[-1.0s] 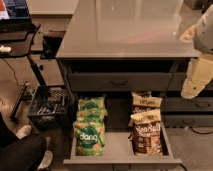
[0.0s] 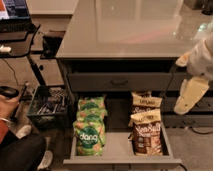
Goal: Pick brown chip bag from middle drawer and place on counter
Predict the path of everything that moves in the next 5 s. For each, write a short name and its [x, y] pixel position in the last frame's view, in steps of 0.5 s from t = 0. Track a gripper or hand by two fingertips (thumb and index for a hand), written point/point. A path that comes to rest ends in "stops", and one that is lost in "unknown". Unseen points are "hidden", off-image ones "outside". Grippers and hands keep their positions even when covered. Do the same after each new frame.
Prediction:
robot gripper: [178, 112]/[177, 63] [174, 121]/[172, 77] [170, 131]/[168, 90] [167, 134]/[166, 96] [163, 135]/[165, 99] [159, 134]/[167, 106] [156, 134]/[167, 109] [153, 135]/[167, 111] [150, 136]/[167, 113] [148, 136]/[167, 115] [146, 136]/[166, 117]
human hand: [3, 95]/[20, 94] [9, 99]/[24, 99] [14, 103]/[28, 103] outside [7, 96]/[26, 94] [7, 96]/[25, 94] [5, 95]/[20, 93] [3, 93]/[11, 91] [0, 91]/[3, 90] [0, 94]/[3, 93] outside

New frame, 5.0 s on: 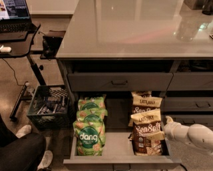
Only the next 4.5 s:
brown sea salt chip bag: [147, 133] [147, 133] [147, 133] [147, 133] [147, 134] [147, 135] [147, 133] [145, 131] [144, 128] [148, 123]
robot gripper: [146, 136]/[166, 117] [143, 137]/[163, 119] [141, 135]/[159, 121] [146, 131]/[155, 124] [149, 130]/[153, 127] [150, 130]/[153, 127] [149, 129]/[153, 126] [148, 128]/[152, 125] [148, 125]/[152, 122] [153, 120]/[157, 117]
human hand: outside outside outside [0, 105]/[5, 104] [0, 95]/[10, 93] outside outside outside outside [0, 74]/[11, 71]

